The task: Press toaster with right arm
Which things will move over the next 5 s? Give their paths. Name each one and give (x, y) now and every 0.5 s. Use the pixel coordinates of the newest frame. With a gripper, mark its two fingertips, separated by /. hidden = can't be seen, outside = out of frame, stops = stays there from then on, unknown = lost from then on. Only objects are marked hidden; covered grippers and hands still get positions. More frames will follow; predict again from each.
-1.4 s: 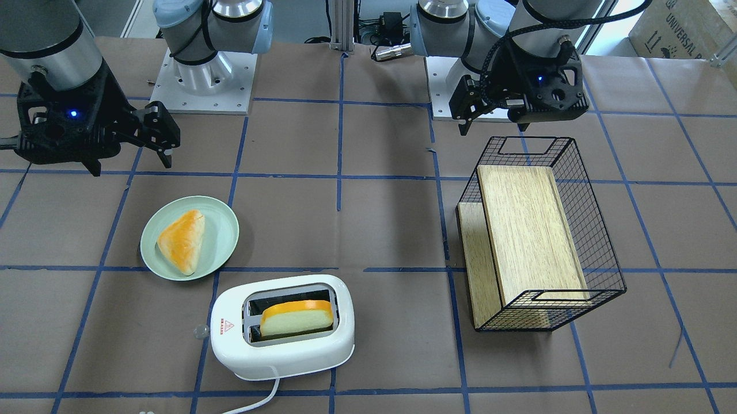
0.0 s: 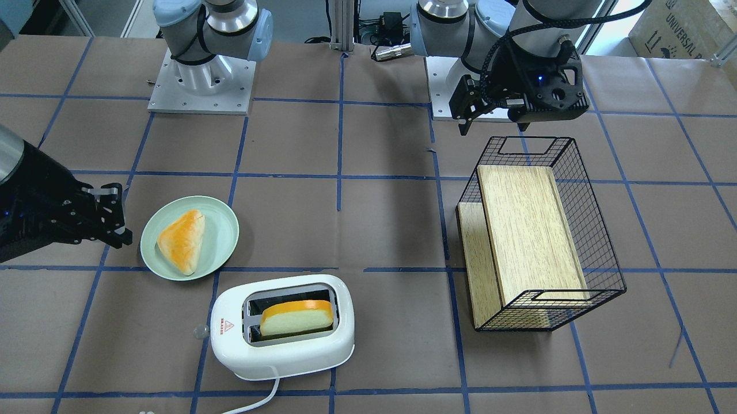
grey toaster lever: (201, 331) (201, 331) (201, 331) (201, 331) (201, 331) (202, 336) (203, 341) stops
robot's right gripper: (135, 238)/(121, 243) (154, 290)/(154, 290) (179, 311)/(179, 311) (190, 317)/(190, 317) (201, 324)/(201, 324) (201, 336)/(201, 337) (203, 342)/(202, 342) (206, 346)/(206, 346) (207, 348)/(207, 348) (207, 351)/(207, 351) (181, 351)/(179, 352)

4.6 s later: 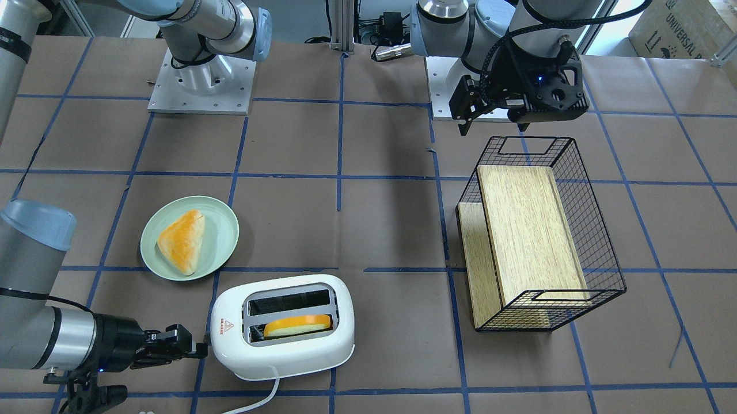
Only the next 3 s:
bread slice with orange crust: (297, 334) (297, 328) (296, 322) stops
grey toaster lever: (205, 348) (204, 342) (202, 335) stops
robot's right gripper: (206, 351)/(206, 351) (168, 344)/(154, 349) (147, 299)/(79, 320) (179, 187)/(116, 204) (177, 148)/(113, 161) stops

